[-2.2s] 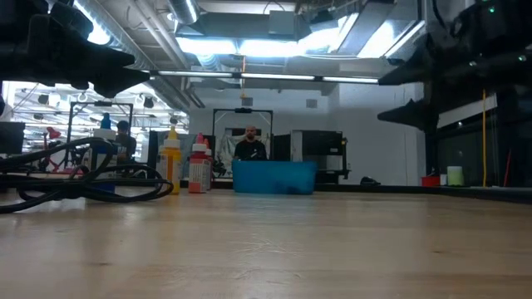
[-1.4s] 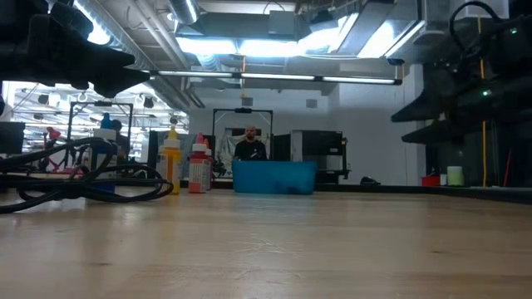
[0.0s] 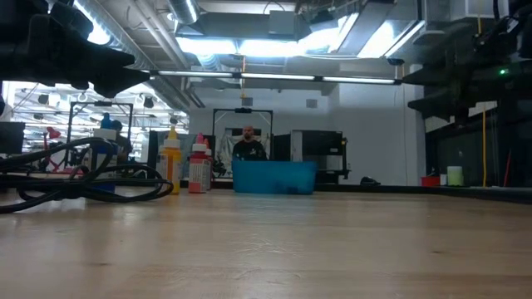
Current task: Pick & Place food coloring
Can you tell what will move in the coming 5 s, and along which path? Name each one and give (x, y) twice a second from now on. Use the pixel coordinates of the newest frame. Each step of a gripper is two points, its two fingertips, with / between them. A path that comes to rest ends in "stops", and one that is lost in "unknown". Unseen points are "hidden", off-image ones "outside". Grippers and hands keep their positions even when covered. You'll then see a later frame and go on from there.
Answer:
red food coloring bottle: (205, 166) (205, 166) (205, 166) (205, 166) (205, 166) (205, 166) (205, 166) (205, 166) (204, 166) (203, 166) (218, 150)
robot's left gripper: (150, 77)/(134, 61) (150, 77)/(134, 61) (150, 72)/(135, 54) (147, 59)/(150, 39) (174, 47)/(196, 43) (200, 102)/(224, 103) (196, 138)/(217, 143) (195, 155)/(217, 161) (200, 156)/(213, 159) (204, 157)/(211, 158) (220, 136)/(227, 136)

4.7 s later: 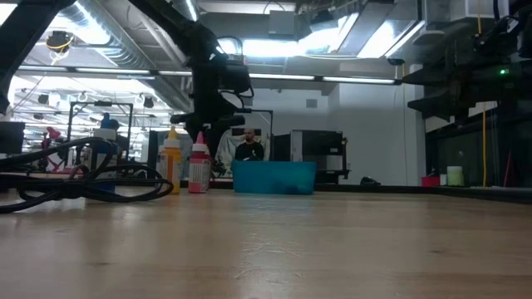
red food coloring bottle: (204, 165) (230, 144) (258, 127) (269, 156) (271, 166) stops
robot's left gripper: (204, 156)/(212, 157) (230, 118)/(237, 118) (255, 119)/(262, 118) (267, 146)/(274, 146) (269, 154)/(277, 154) (270, 146)/(284, 143) (243, 90)/(260, 87) (188, 81)/(209, 75) (119, 91)/(148, 89) (87, 121)/(120, 122) (95, 137)/(125, 139)

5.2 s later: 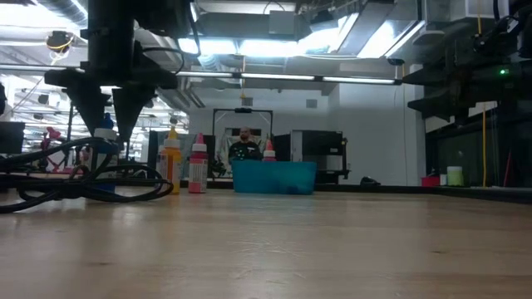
blue food coloring bottle: (103, 159) (110, 150) (170, 100) (221, 98) (240, 122) (257, 151) (266, 166) stops
yellow food coloring bottle: (170, 163) (170, 163) (175, 161) (191, 169) (210, 184) stops
robot's left gripper: (100, 137)/(123, 139) (110, 130)/(122, 131) (168, 89)/(176, 88) (221, 88)/(228, 86) (239, 109)/(244, 109) (254, 136)/(259, 136) (264, 152)/(270, 152) (262, 154)/(269, 154) (259, 135)/(272, 133) (229, 98)/(247, 97) (186, 105)/(208, 105)

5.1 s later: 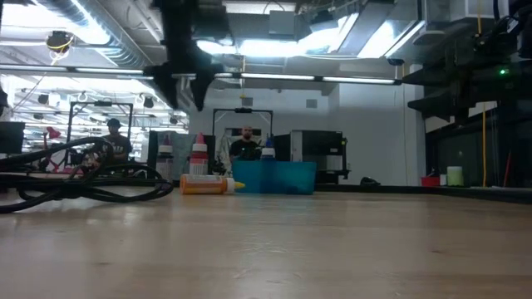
black food coloring bottle: (165, 164) (165, 164) (165, 164) (165, 164) (170, 160) (196, 129) (231, 125) (249, 148) (251, 162) (252, 167) (251, 167)
robot's left gripper: (177, 110)/(199, 112) (159, 138)/(181, 140) (159, 150)/(181, 151) (160, 152)/(178, 152) (167, 152)/(175, 151) (190, 111)/(198, 111) (235, 110)/(242, 109) (249, 137)/(255, 137) (250, 155)/(257, 155) (251, 146)/(264, 145) (246, 116)/(265, 111)

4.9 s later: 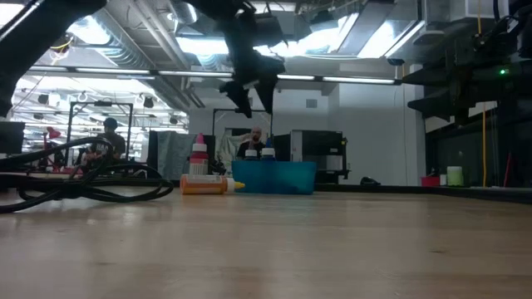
pink food coloring bottle: (198, 165) (198, 165) (198, 165) (198, 165) (199, 164) (218, 137) (235, 122) (247, 152) (254, 162) stops
robot's left gripper: (250, 118)/(268, 114) (210, 121)/(224, 117) (195, 148)/(208, 147) (197, 152)/(207, 150) (199, 152)/(204, 151) (201, 128)/(206, 127) (235, 109)/(240, 107) (245, 144)/(250, 144) (254, 149)/(260, 149) (254, 149)/(261, 149) (256, 142)/(263, 142)

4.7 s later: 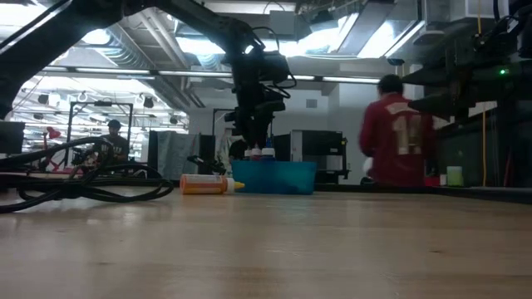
yellow food coloring bottle: (210, 184) (210, 184) (210, 184) (210, 184) (210, 184) (210, 184) (210, 184) (210, 184) (208, 184) (215, 135) (224, 120)
robot's left gripper: (255, 149)/(261, 149) (256, 127)/(264, 126) (233, 111)/(242, 110) (217, 131)/(223, 130) (225, 160)/(232, 162) (233, 167)/(241, 170) (229, 181)/(237, 185) (225, 185)/(233, 189) (222, 183)/(226, 185) (228, 134)/(233, 135) (231, 105)/(237, 102)

